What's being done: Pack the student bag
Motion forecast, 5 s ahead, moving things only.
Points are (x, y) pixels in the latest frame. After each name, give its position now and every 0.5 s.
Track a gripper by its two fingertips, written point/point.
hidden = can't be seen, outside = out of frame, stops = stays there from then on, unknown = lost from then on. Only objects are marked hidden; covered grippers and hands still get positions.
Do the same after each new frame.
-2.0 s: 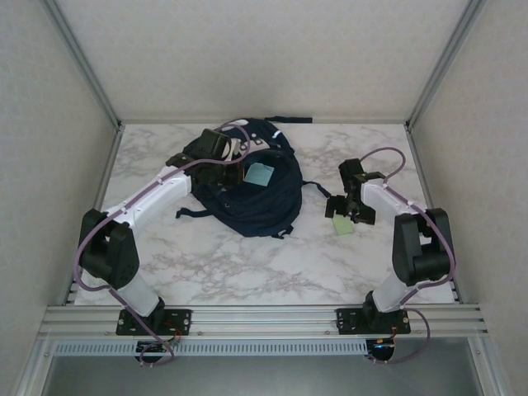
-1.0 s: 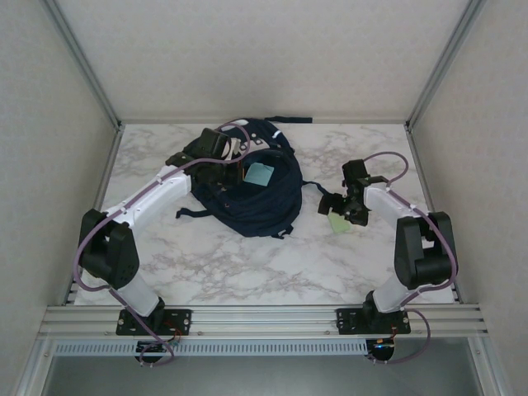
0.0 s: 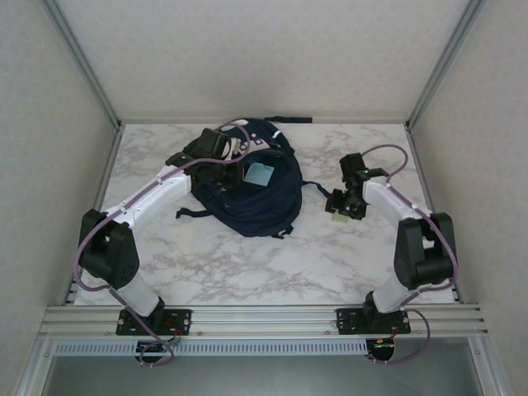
green sticky note pad: (341, 215) (285, 178) (275, 178) (264, 178) hidden hidden hidden hidden hidden hidden hidden
robot's left gripper: (235, 174)/(235, 174) (236, 174)/(236, 174) (237, 173)/(237, 173) (246, 175)/(246, 175) (242, 169)/(260, 166) (192, 182)/(210, 170) (187, 188)/(199, 176) (193, 192)/(204, 181) (192, 190)/(204, 177) (189, 192)/(203, 178) (200, 196)/(215, 182)
robot's right gripper: (333, 211)/(349, 215) (281, 170)/(293, 178) (256, 163)/(269, 174) (260, 177)/(265, 181) (269, 178)/(285, 184) (245, 197)/(269, 199) (226, 192)/(252, 186) (244, 205)/(268, 196) (254, 208)/(281, 201) (258, 214)/(272, 216) (255, 207)/(270, 211)

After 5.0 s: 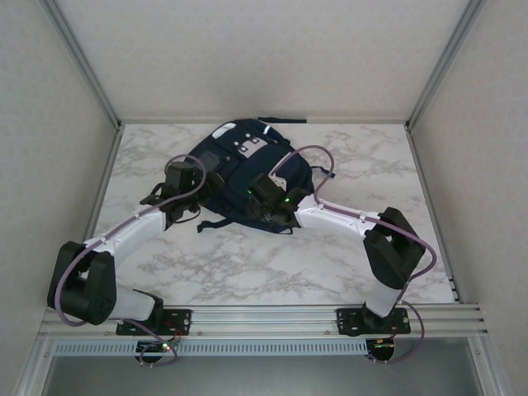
navy backpack: (251, 174) (249, 172) (249, 172) (250, 172) (250, 171) (248, 170) (247, 170) (247, 170) (242, 174) (237, 177) (233, 177)
robot's left gripper: (200, 196)/(214, 182) (206, 197)/(221, 184) (210, 196)/(225, 183) (209, 196)/(225, 182) (208, 196)/(224, 182) (220, 194)/(236, 181) (244, 192)/(245, 192) (242, 190)/(242, 190) (223, 190)/(224, 190) (185, 193)/(202, 176) (209, 206)/(214, 194)
robot's right gripper: (255, 207)/(270, 211) (265, 207)/(273, 209) (262, 202)/(277, 204) (255, 201)/(273, 204) (261, 211)/(278, 214) (268, 208)/(274, 209) (275, 210)/(279, 211) (292, 198)/(292, 198) (287, 195)/(287, 195) (235, 210)/(235, 210) (233, 212)/(233, 212)

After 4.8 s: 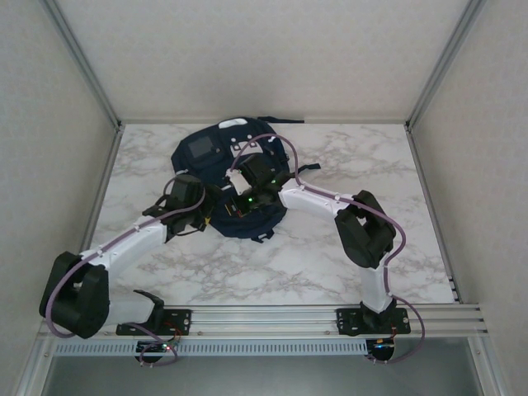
navy backpack: (233, 177) (233, 177) (228, 179) (223, 182) (220, 182) stops
robot's left gripper: (203, 214)/(214, 194) (212, 201)/(212, 201) (192, 202)/(192, 202) (181, 205)/(190, 182) (222, 206)/(229, 187) (225, 203)/(225, 203) (220, 200)/(220, 200) (215, 208)/(224, 192) (145, 180)/(173, 168) (126, 202)/(152, 193) (136, 199)/(164, 190)
robot's right gripper: (230, 209)/(230, 209) (249, 208)/(249, 208) (277, 194)/(277, 194) (259, 203)/(259, 203) (255, 205)/(255, 205) (263, 202)/(263, 202) (258, 187)/(258, 187) (263, 178)/(278, 173) (338, 193)/(367, 193) (348, 193)/(376, 195) (349, 191)/(377, 194)

